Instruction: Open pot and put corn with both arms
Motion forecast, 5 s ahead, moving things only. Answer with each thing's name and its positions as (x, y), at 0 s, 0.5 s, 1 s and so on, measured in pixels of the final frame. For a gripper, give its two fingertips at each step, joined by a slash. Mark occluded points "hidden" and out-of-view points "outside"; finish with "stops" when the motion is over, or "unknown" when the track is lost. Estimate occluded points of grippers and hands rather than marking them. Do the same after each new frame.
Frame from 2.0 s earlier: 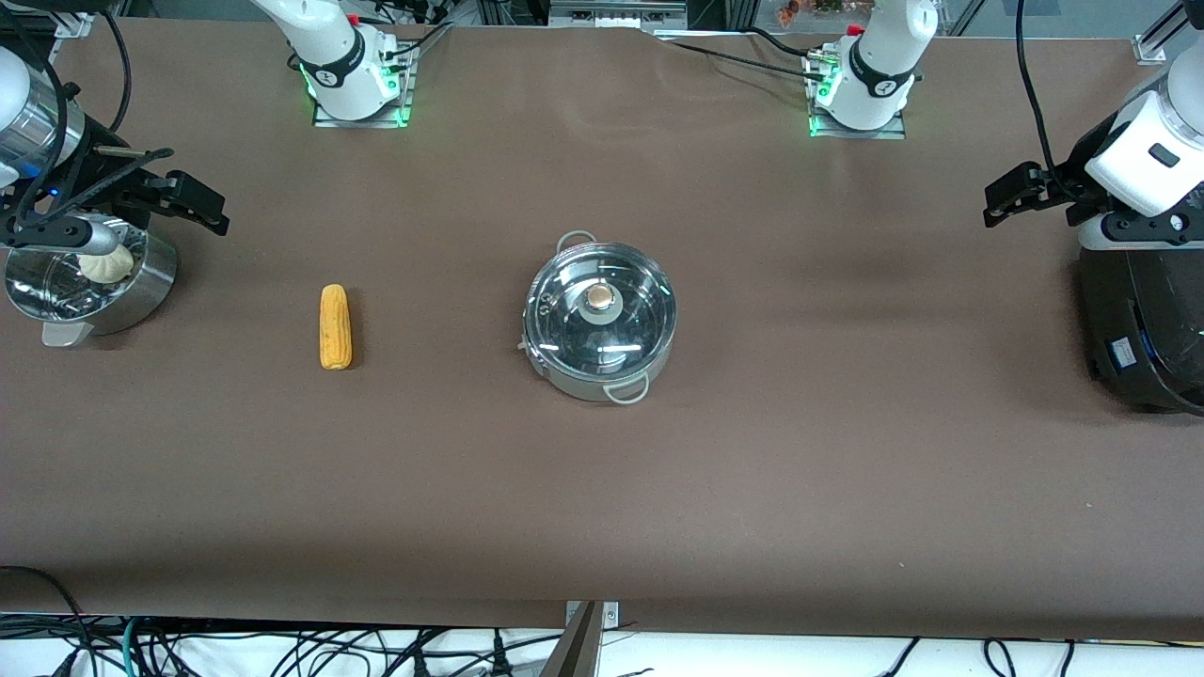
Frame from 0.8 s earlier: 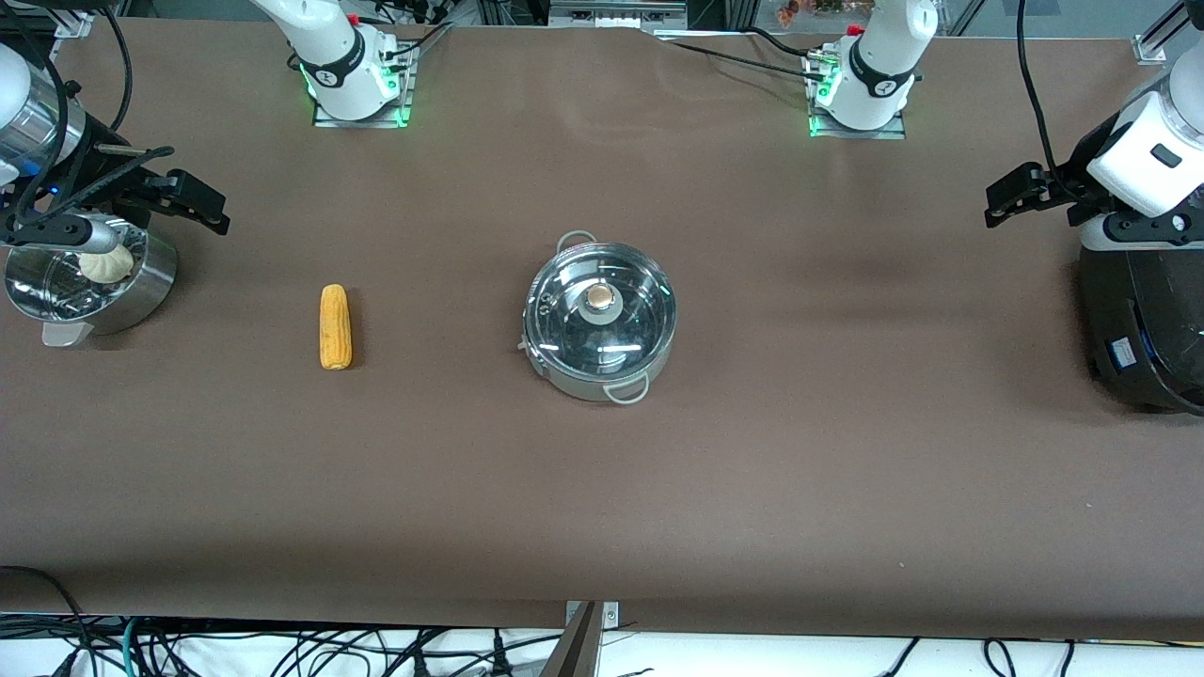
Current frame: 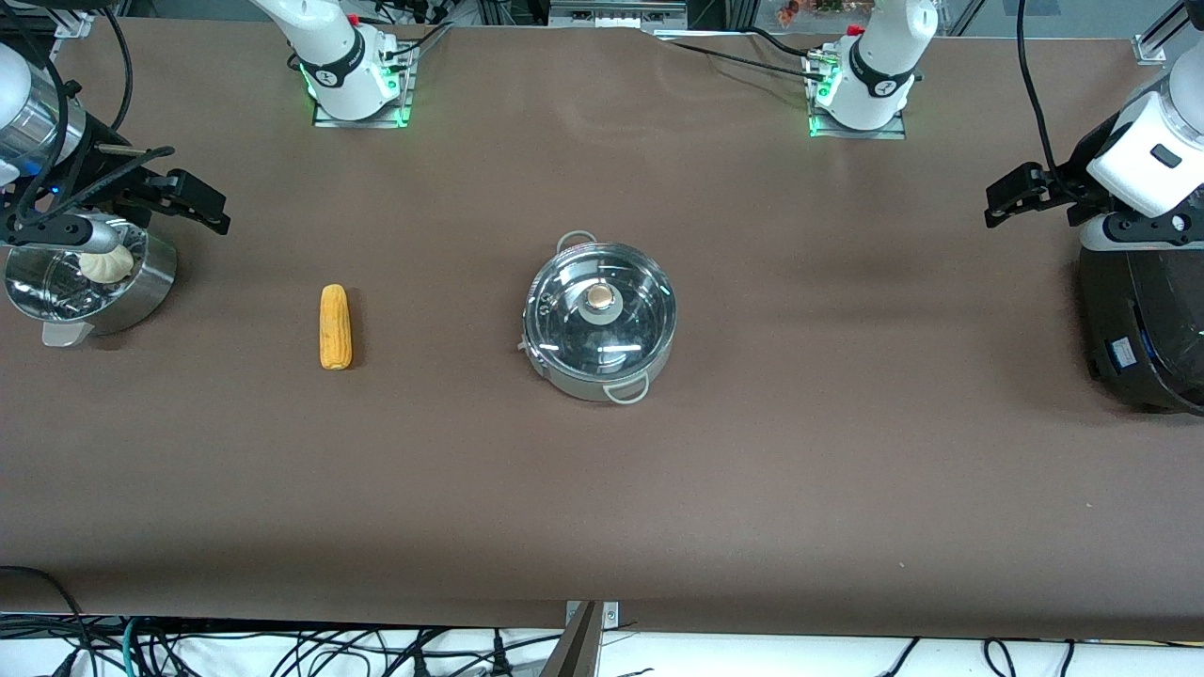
glass pot lid with knob: (600, 308) (600, 308) (600, 308) (600, 308) (600, 308) (600, 308) (600, 308) (600, 308) (600, 308) (601, 307) (626, 310)
robot's left gripper: (990, 219)/(1067, 218) (949, 210)/(1026, 214) (823, 209)/(895, 218) (719, 263)/(786, 269) (634, 285)/(696, 286) (589, 307)/(646, 310) (570, 295)/(626, 301) (575, 301)/(629, 306) (579, 297)/(614, 302) (583, 297)/(613, 301) (591, 283)/(622, 286)
robot's right gripper: (151, 221)/(223, 227) (150, 221)/(222, 227) (150, 221)/(221, 227) (149, 221)/(220, 227) (167, 214)/(239, 218) (165, 213)/(237, 218) (169, 209)/(241, 214) (170, 207)/(242, 212) (174, 208)/(245, 211) (153, 230)/(225, 236) (143, 236)/(217, 243)

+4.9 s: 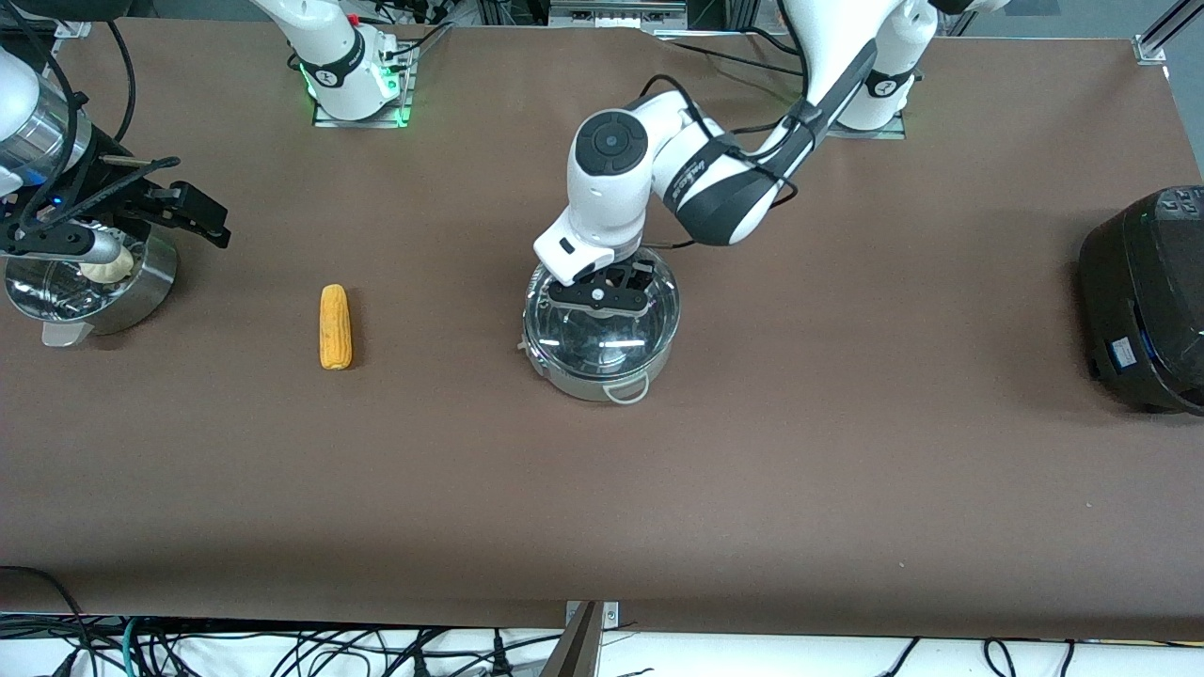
glass pot lid with knob: (602, 307) (700, 323) (797, 339) (871, 360) (864, 368) (854, 364) stops
robot's left gripper: (586, 290)/(616, 294) (666, 292)/(700, 293) (794, 325)/(828, 332) (860, 351)/(890, 362) (852, 358)/(880, 368) (847, 351)/(874, 361) (847, 348)/(875, 358) (843, 342)/(892, 359) (864, 306)/(920, 324) (893, 260)/(961, 278) (969, 223)/(1048, 234)
robot's right gripper: (150, 235)/(222, 241) (138, 241)/(213, 249) (173, 264)/(245, 271) (231, 316)/(293, 317) (269, 322)/(323, 319) (281, 333)/(330, 329) (292, 336)/(339, 334) (296, 337)/(342, 334) (310, 337)/(349, 334) (322, 337)/(342, 335) (305, 345)/(319, 343)

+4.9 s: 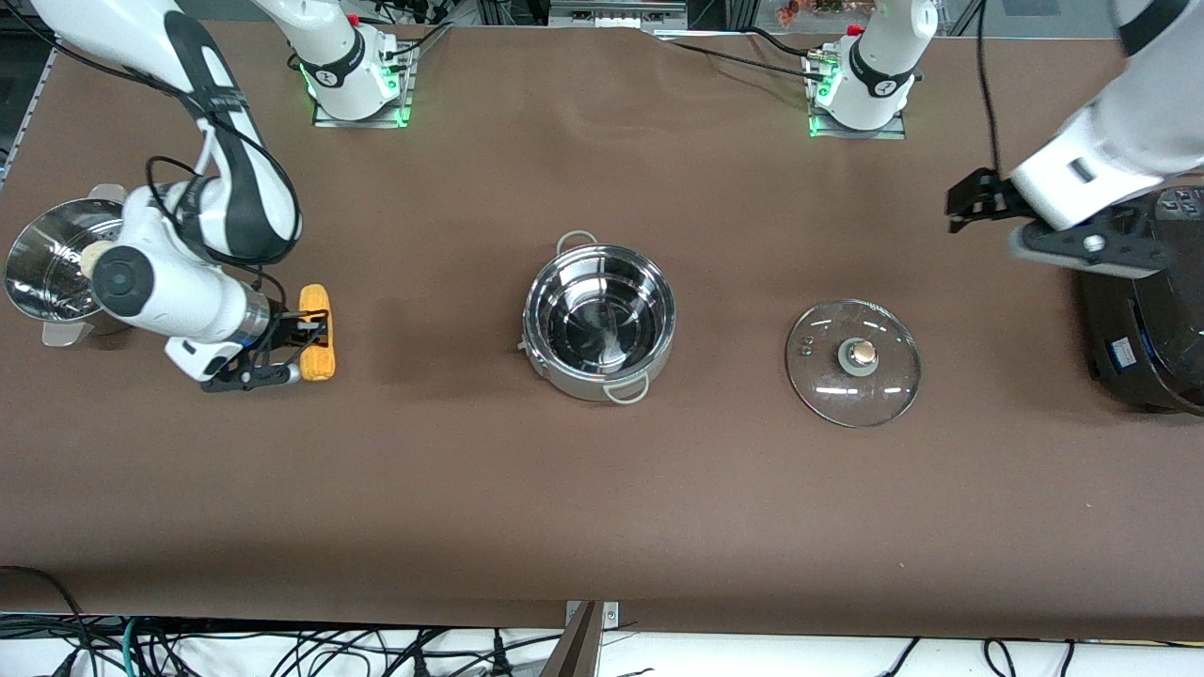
yellow corn cob: (316, 333) (337, 325) (424, 294) (535, 260) (560, 280) (584, 301) (593, 325) stops
robot's left gripper: (956, 225)/(1034, 238) (1010, 225)/(1091, 231) (1006, 234)/(1084, 230) stops
robot's right gripper: (309, 343)/(323, 341) (328, 336)/(344, 335) (415, 305)/(431, 306) (518, 274)/(534, 277) (596, 287)/(610, 291) (589, 302)/(604, 305) (572, 302)/(613, 310) (548, 305)/(598, 317) (460, 311)/(516, 316) (260, 264)/(325, 258) (114, 212)/(190, 202)

